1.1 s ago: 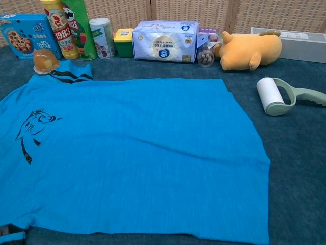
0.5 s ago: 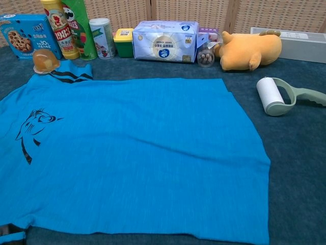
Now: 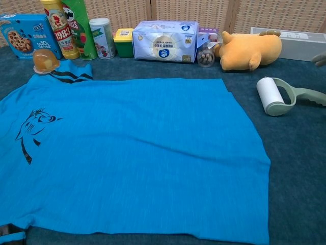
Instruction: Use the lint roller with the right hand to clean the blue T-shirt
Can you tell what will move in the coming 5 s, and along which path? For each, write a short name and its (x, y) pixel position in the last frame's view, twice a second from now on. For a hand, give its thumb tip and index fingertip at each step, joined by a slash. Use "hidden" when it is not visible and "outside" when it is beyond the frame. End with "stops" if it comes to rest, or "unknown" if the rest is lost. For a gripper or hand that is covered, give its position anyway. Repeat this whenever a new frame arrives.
green lint roller with white roll: (289, 96) (289, 96) (290, 99) (291, 96) (296, 91) (301, 74) (282, 60) (243, 78) (212, 98) (191, 101) (180, 101)
right robot hand: (317, 65)/(313, 60) (312, 111)/(296, 86) (305, 114)/(301, 93) (304, 103)/(303, 91) (312, 94)/(308, 82) (321, 76)/(314, 64) (303, 64)/(293, 53) (259, 77)/(248, 68) (224, 93)/(211, 86) (205, 98)/(194, 92) (197, 99)/(188, 94)

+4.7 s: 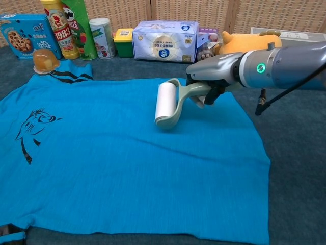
green lint roller with white roll: (183, 99) (178, 102) (180, 107) (206, 104) (229, 102) (212, 105) (184, 109) (166, 112) (184, 112) (226, 106) (268, 87)
right robot hand: (200, 98)/(191, 93) (195, 99)/(186, 95) (196, 104)/(187, 99) (222, 100)/(212, 97) (245, 98)/(233, 96) (227, 100)/(216, 97) (197, 105)/(187, 100) (180, 107)/(170, 104) (199, 106)/(189, 102) (241, 98)/(229, 95) (283, 81)/(270, 77)

